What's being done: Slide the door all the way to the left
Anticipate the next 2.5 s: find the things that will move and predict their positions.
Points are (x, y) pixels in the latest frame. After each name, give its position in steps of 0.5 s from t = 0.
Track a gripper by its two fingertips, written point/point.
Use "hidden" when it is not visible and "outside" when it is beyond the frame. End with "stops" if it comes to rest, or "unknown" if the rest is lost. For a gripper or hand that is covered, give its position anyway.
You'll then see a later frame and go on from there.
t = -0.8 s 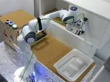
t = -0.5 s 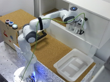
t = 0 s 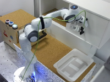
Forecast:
white sliding cabinet door: (86, 25) (86, 25) (86, 25) (84, 24) (81, 23) (77, 21)
gripper: (83, 28)/(77, 26) (84, 27)/(78, 26) (84, 27)/(80, 26) (82, 26)/(80, 26) (78, 25)/(76, 24) (74, 23)/(72, 22)

